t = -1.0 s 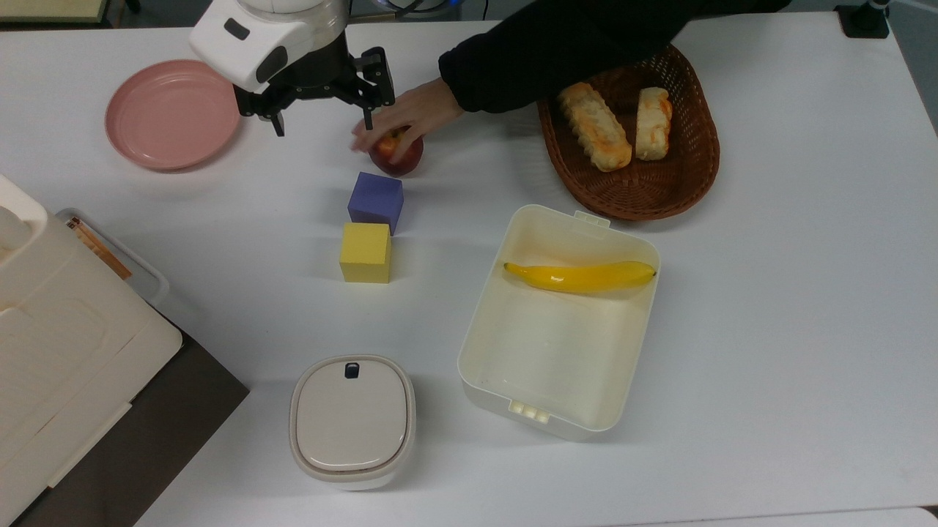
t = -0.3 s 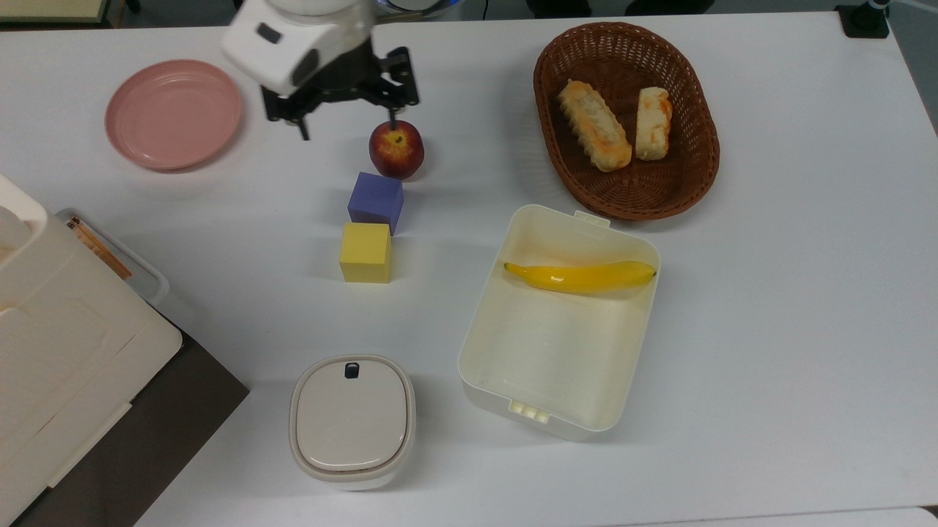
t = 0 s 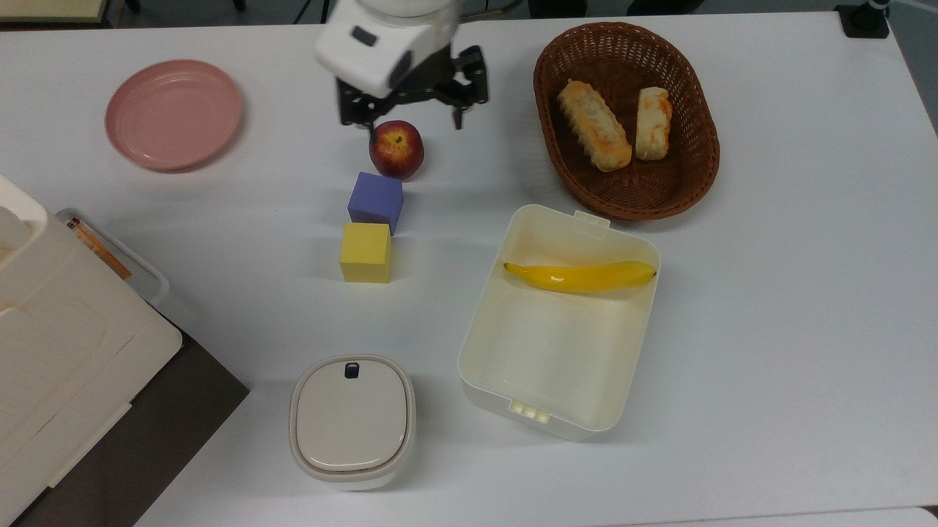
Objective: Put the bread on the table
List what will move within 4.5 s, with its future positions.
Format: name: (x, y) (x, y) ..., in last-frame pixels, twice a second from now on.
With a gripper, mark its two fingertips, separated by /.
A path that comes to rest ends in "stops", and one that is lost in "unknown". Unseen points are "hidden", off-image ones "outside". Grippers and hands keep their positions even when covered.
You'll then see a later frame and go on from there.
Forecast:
small pale bread roll: (654, 123) (654, 123) (654, 123) (654, 123) (653, 123) (651, 122) (595, 92) (442, 101) (325, 165) (194, 236)
gripper: (377, 135)/(454, 123) (521, 102)/(592, 82) (609, 80)/(670, 60) (629, 105)/(685, 89) (633, 131)/(675, 120) (648, 131)/(655, 129) (606, 77)/(612, 76) (431, 92)/(437, 91) (293, 86)/(305, 85) (245, 80)/(319, 73)

